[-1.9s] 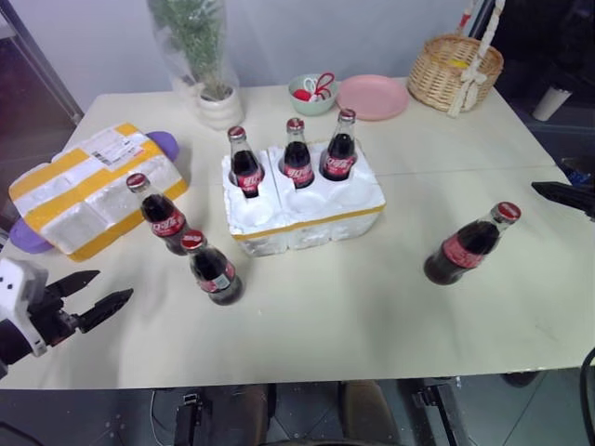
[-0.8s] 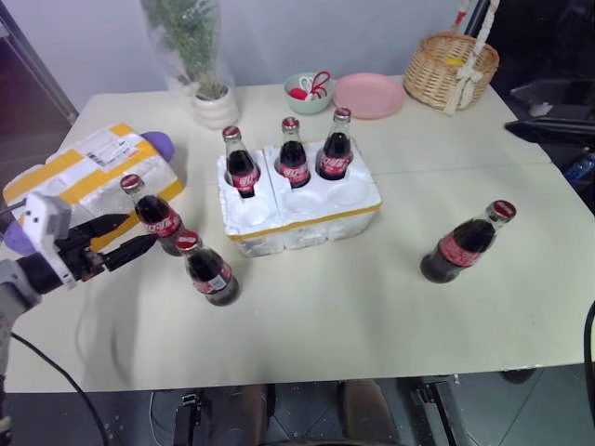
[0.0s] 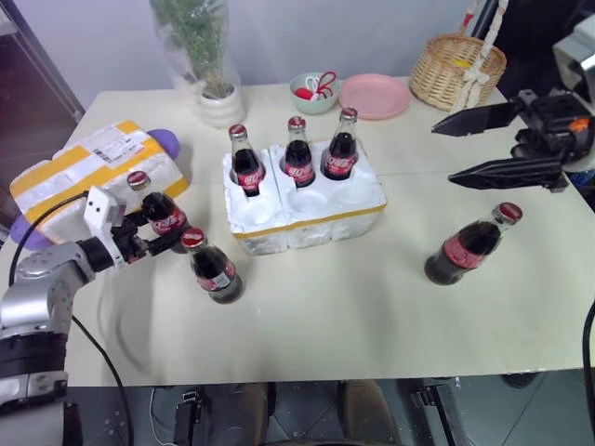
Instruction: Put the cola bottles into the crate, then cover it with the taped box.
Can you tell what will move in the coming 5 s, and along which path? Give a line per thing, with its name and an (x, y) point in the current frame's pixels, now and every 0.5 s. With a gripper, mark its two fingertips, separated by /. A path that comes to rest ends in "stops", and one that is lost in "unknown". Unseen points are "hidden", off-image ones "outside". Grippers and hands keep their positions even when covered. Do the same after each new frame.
glass cola bottle: (161, 215) (155, 195) (209, 160) (238, 170) (249, 194) (251, 199) stops
glass cola bottle: (213, 268) (213, 268) (213, 268) (213, 268) (213, 268) (213, 268) (213, 268) (213, 268) (214, 256) (240, 200) (272, 160)
left gripper: (161, 210)/(189, 228) (160, 192)/(186, 207) (214, 159)/(239, 177) (238, 169)/(261, 192) (236, 176)/(252, 207) (190, 216)/(200, 255) (179, 238)/(191, 280) (198, 246)/(217, 285) (213, 241)/(237, 272) (241, 190)/(267, 222) (275, 153)/(302, 183)
right gripper: (430, 131)/(447, 178) (434, 132)/(446, 178) (431, 136)/(439, 180) (440, 139)/(443, 181) (425, 141)/(427, 185) (414, 138)/(418, 181) (407, 135)/(413, 179) (406, 139)/(414, 184) (405, 144)/(414, 189) (405, 143)/(411, 188) (404, 146)/(408, 191)

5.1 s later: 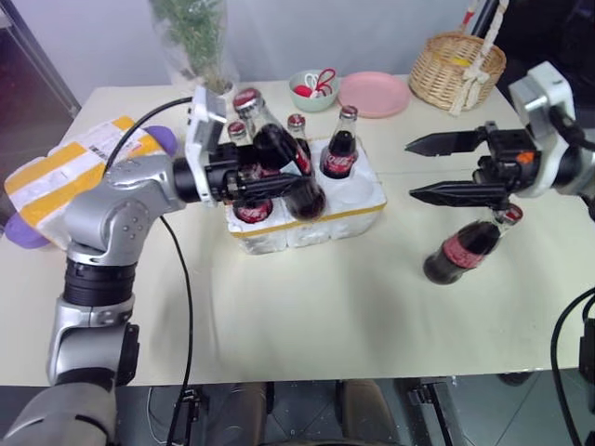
glass cola bottle: (281, 156) (297, 150) (313, 170) (317, 150) (306, 175) (313, 187) (312, 188) stops
glass cola bottle: (470, 245) (470, 245) (470, 245) (470, 245) (470, 245) (470, 245) (470, 245) (470, 245) (470, 245) (470, 245) (461, 236)
left gripper: (284, 151)/(311, 178) (302, 142)/(326, 166) (316, 163)/(342, 190) (318, 141)/(346, 162) (309, 167)/(333, 186) (303, 168)/(336, 191) (263, 166)/(283, 194) (223, 164)/(231, 197) (203, 165)/(203, 203) (216, 170)/(215, 212) (227, 181)/(223, 224)
right gripper: (404, 148)/(408, 192) (404, 148)/(406, 191) (406, 151)/(408, 193) (404, 156)/(405, 198) (411, 159)/(411, 200) (409, 153)/(405, 196) (467, 177)/(456, 213) (526, 201)/(506, 230) (542, 231)/(515, 253) (486, 248)/(457, 266) (465, 235)/(434, 250)

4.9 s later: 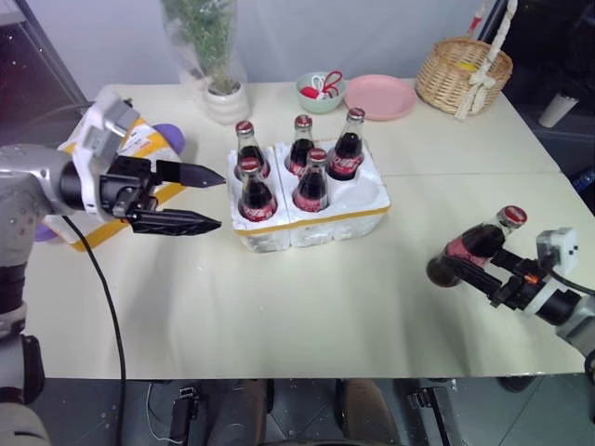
glass cola bottle: (470, 245) (428, 198) (386, 150) (365, 163) (357, 179) stops
yellow-taped foam box: (97, 188) (97, 188) (97, 188) (97, 188) (97, 188) (97, 188) (104, 180) (103, 179) (99, 169) (117, 102) (235, 57)
left gripper: (227, 181)/(222, 224) (226, 182)/(224, 224) (226, 182)/(226, 223) (171, 189)/(184, 226) (89, 204)/(122, 233) (32, 240)/(73, 271) (33, 208)/(67, 233) (47, 208)/(68, 225) (51, 201)/(71, 217) (50, 142)/(71, 158) (128, 75)/(145, 97)
right gripper: (474, 245)/(443, 259) (429, 196)/(399, 211) (383, 146)/(355, 163) (398, 140)/(374, 163) (455, 120)/(432, 154) (496, 151)/(472, 182) (497, 163)/(483, 204) (516, 160)/(500, 201) (519, 152)/(497, 193) (523, 153)/(499, 190) (496, 161)/(473, 193)

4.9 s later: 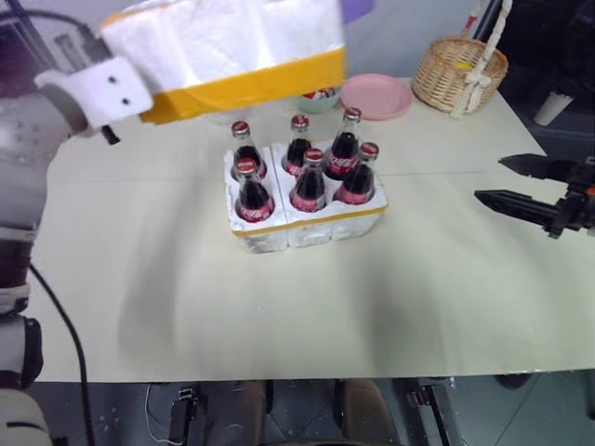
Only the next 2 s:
yellow-taped foam box: (225, 51) (276, 82) (306, 124) (306, 158) (306, 158)
left gripper: (118, 70)/(137, 91) (169, 96)/(180, 119) (185, 117)/(196, 155) (156, 146)/(168, 198) (144, 178)/(152, 216)
right gripper: (497, 161)/(474, 193) (489, 162)/(466, 193) (485, 164)/(462, 193) (483, 165)/(464, 196) (481, 166)/(466, 203)

